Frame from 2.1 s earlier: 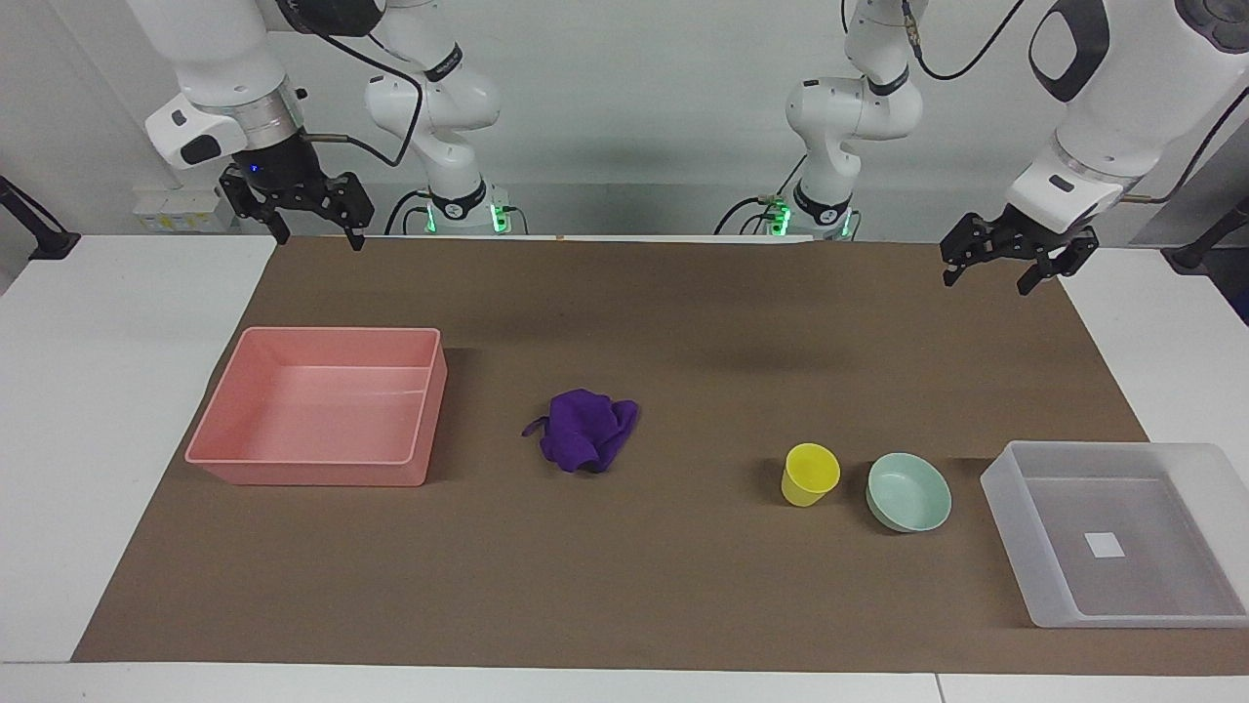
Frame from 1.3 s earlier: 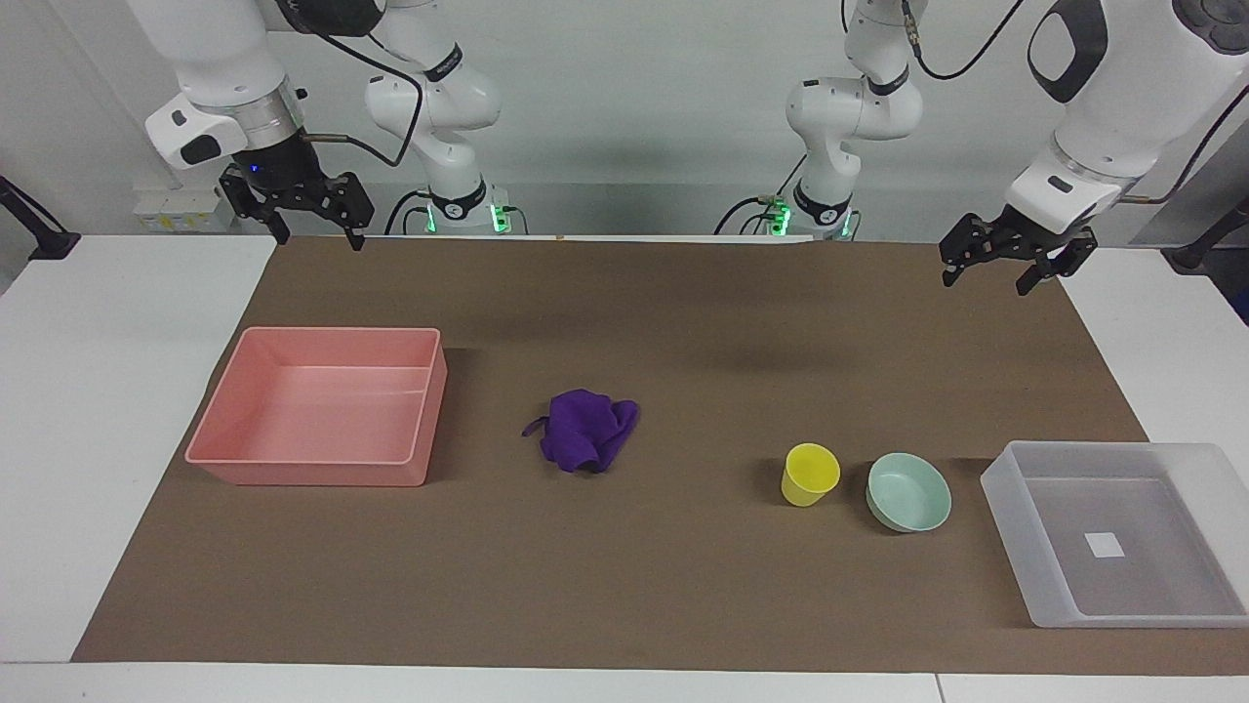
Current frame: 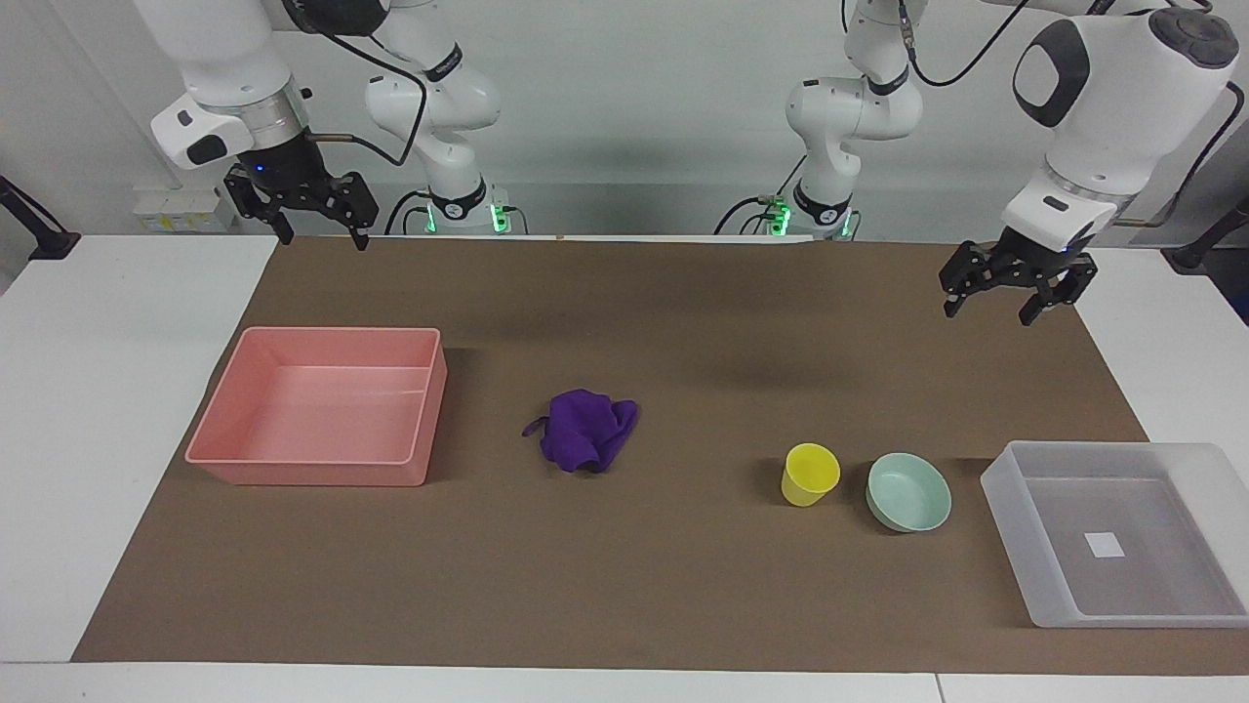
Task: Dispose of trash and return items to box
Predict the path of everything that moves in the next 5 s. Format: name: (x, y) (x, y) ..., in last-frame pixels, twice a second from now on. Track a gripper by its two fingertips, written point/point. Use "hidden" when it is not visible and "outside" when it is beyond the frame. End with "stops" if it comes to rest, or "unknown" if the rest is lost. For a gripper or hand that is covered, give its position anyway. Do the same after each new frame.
purple cloth: (584, 430) (584, 430) (584, 430) (584, 430) (584, 429) (568, 413) (527, 379) (431, 370) (308, 388) (328, 420) (342, 424)
pale green bowl: (908, 492) (908, 492) (908, 492) (908, 492) (908, 492) (933, 491) (992, 488) (1065, 509) (1131, 546) (1105, 540) (1105, 543)
robot's left gripper: (955, 311)/(1025, 318) (943, 377)/(1011, 383) (930, 446)/(994, 451) (921, 486)/(981, 488) (915, 503)/(969, 503) (939, 503)/(944, 503) (1015, 477)/(1016, 477) (1135, 507)/(1136, 507) (1168, 537)/(1169, 536) (1144, 534)/(1155, 530) (1131, 530)/(1193, 516)
robot's right gripper: (290, 239)/(360, 244) (333, 264)/(401, 264) (486, 366)/(547, 363) (537, 422)/(593, 418) (560, 436)/(608, 429) (571, 421)/(580, 420) (542, 368)/(549, 368) (411, 349)/(418, 350) (294, 373)/(301, 374) (321, 413)/(328, 414) (317, 413)/(342, 416)

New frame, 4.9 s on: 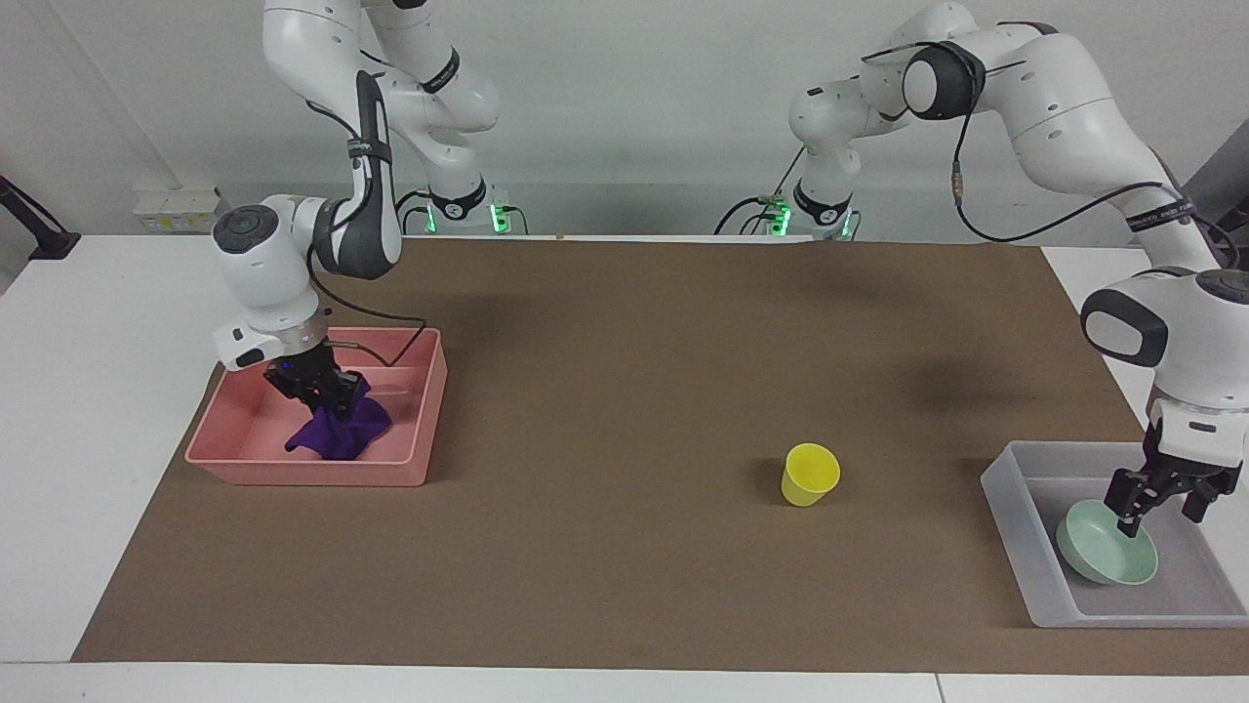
yellow cup: (810, 475) (810, 475) (810, 475) (810, 475) (810, 475) (810, 475) (847, 476) (991, 490) (1123, 515) (1152, 533) (1135, 541)
robot's left gripper: (1135, 532)/(1192, 518) (1045, 485)/(1118, 483) (917, 451)/(988, 460) (839, 452)/(903, 459) (814, 468)/(874, 475) (813, 483)/(842, 485) (849, 479)/(851, 479) (1007, 487)/(1009, 487) (1149, 512)/(1150, 512) (1176, 527)/(1178, 527) (1155, 537)/(1156, 536)
robot's right gripper: (319, 413)/(341, 416) (298, 396)/(357, 402) (273, 317)/(339, 325) (243, 248)/(312, 257) (290, 246)/(358, 252) stops

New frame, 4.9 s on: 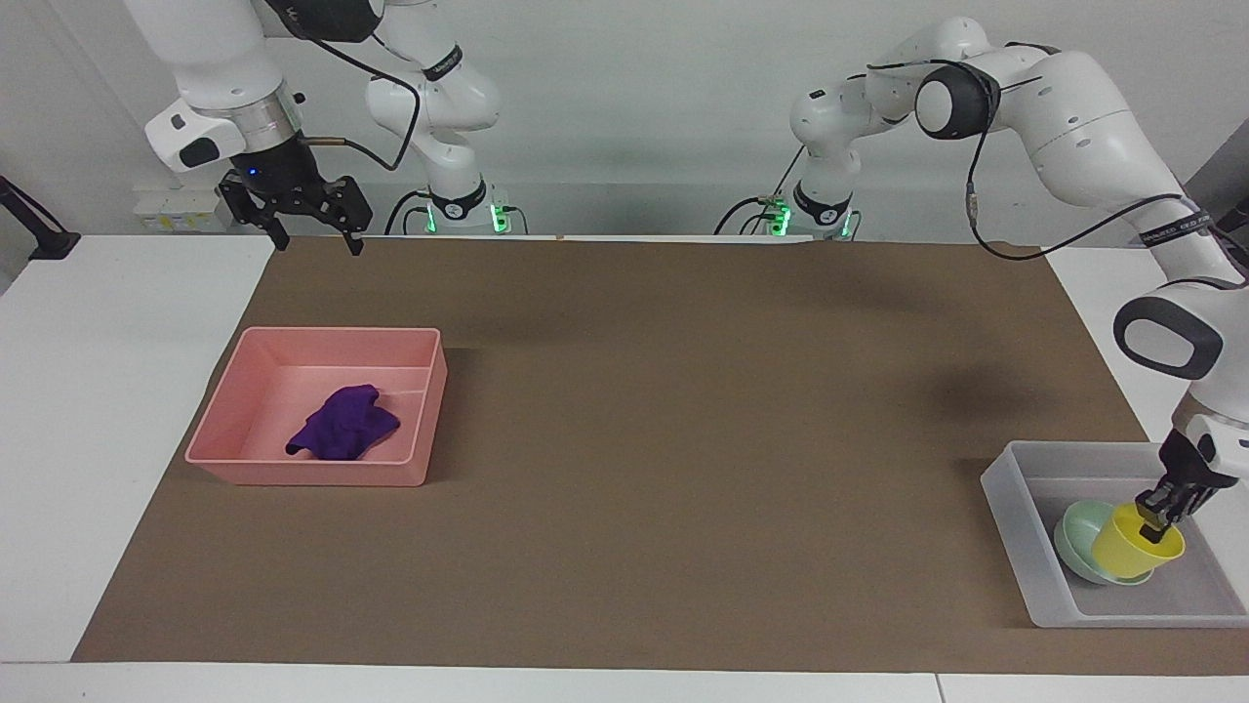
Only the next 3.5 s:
robot's left gripper: (1157, 537)/(1158, 536) (1143, 537)/(1156, 531) (1110, 520)/(1164, 507) (976, 443)/(1046, 446) (937, 331)/(1009, 340) (942, 281)/(1015, 292) (944, 261)/(1016, 272) (950, 257)/(1022, 266)

